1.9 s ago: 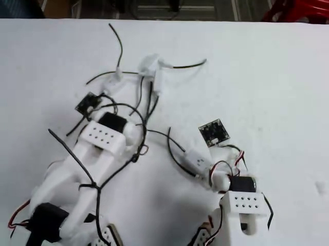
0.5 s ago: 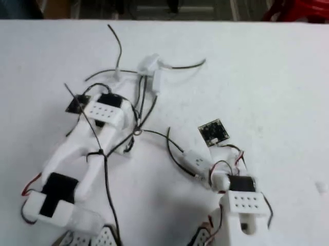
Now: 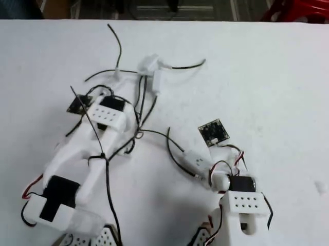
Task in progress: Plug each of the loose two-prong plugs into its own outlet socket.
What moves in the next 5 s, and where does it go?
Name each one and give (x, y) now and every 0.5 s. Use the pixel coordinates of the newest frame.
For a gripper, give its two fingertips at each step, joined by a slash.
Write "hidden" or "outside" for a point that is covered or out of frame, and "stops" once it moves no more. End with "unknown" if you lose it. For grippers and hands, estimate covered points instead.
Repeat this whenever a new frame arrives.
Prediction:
left gripper: (129, 150)/(121, 143) (118, 136)/(111, 131) (120, 140)/(113, 135) (126, 151)/(119, 145) (128, 152)/(120, 146) (129, 149)/(121, 143) (129, 144)/(121, 139) (129, 147)/(121, 141) (124, 145)/(117, 139) (125, 151)/(117, 144) (123, 153)/(117, 146)

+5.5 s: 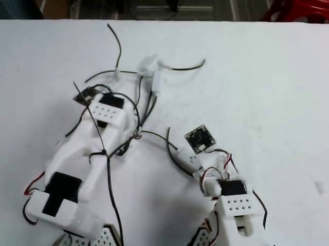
left gripper: (121, 153)/(115, 147) (120, 154)/(115, 147) (120, 154)/(114, 147) (121, 153)/(114, 146) (122, 152)/(113, 146) (120, 146)/(106, 137) (106, 102)/(82, 95) (90, 77)/(59, 75) (104, 100)/(87, 102) (112, 124)/(101, 124) (118, 144)/(109, 142)

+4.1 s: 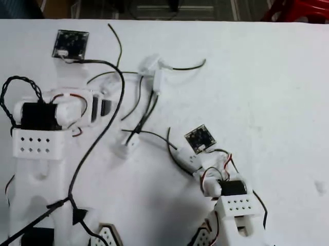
white socket with thin black lead: (189, 159) (189, 159) (189, 159) (189, 159) (189, 159) (188, 159) (186, 157) (185, 154) stops
white outlet block with black cord: (130, 145) (130, 145) (130, 145) (130, 145) (130, 145) (127, 138) (115, 118) (103, 98) (98, 89) (103, 98) (104, 100)
white outlet block with black cord: (112, 85) (112, 85) (112, 85) (112, 85) (112, 85) (112, 85) hidden hidden hidden (105, 78) (105, 78)
white outlet block with black cord: (158, 82) (158, 82) (158, 82) (158, 82) (158, 82) (158, 82) (157, 79) (156, 77) stops
left gripper: (108, 107)/(96, 109) (113, 128)/(103, 127) (119, 148)/(110, 145) (126, 163)/(118, 158) (136, 163)/(124, 154) (131, 148)/(125, 144) (123, 126)/(118, 122) (116, 104)/(111, 100) (108, 90)/(102, 84) (99, 86)/(90, 78) (100, 107)/(90, 103)

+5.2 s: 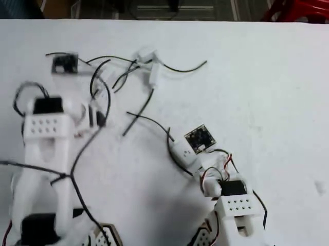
white socket with thin black lead: (184, 153) (184, 153) (184, 153) (184, 153) (185, 143) (190, 134) (174, 150) (145, 164) (167, 158) (174, 142) (170, 140)
left gripper: (102, 119)/(91, 117) (100, 128)/(90, 130) (99, 133)/(89, 137) stops
right gripper: (196, 171)/(203, 167) (192, 158)/(200, 152) (185, 155)/(196, 145) (176, 162)/(192, 149) (182, 155)/(194, 146) (188, 145)/(200, 138) (174, 155)/(184, 146) (150, 174)/(156, 161) (168, 168)/(175, 155) (176, 153)/(182, 138) (169, 153)/(177, 137)

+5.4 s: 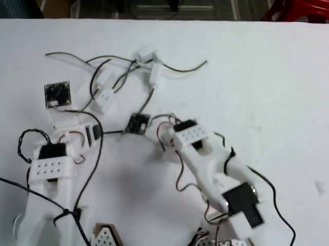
white socket with thin black lead: (167, 140) (172, 143) (159, 173) (167, 169) (176, 148) (176, 143) (171, 144) (166, 141) (134, 149) (135, 147) (142, 146)
right gripper: (164, 151)/(173, 136) (165, 149)/(174, 135) (152, 179)/(159, 165) (161, 175)/(166, 161) (170, 155)/(174, 141) (170, 149)/(174, 135) (165, 147)/(170, 135) (157, 142)/(164, 132) (123, 163)/(133, 143) (123, 160)/(134, 141) (146, 134)/(160, 126)

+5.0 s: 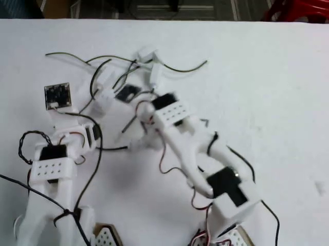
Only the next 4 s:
white socket with thin black lead: (142, 146) (142, 146) (142, 146) (142, 146) (142, 146) (142, 146) (141, 146) hidden (115, 152)
white two-prong plug with black lead: (209, 175) (209, 175) hidden hidden (205, 172) (204, 169) hidden hidden (112, 165)
left gripper: (98, 132)/(90, 136) (98, 132)/(90, 136) (98, 132)/(90, 136) (98, 132)/(90, 136) (98, 132)/(90, 136) (98, 132)/(90, 136) (94, 131)/(86, 136) (76, 131)/(69, 136) (68, 130)/(61, 136)
right gripper: (146, 134)/(160, 126) (188, 138)/(205, 134) (198, 172)/(214, 167) (198, 174)/(212, 168) (198, 174)/(208, 168) (192, 167)/(201, 162) (161, 154)/(168, 148) (110, 155)/(117, 149) (97, 149)/(105, 142)

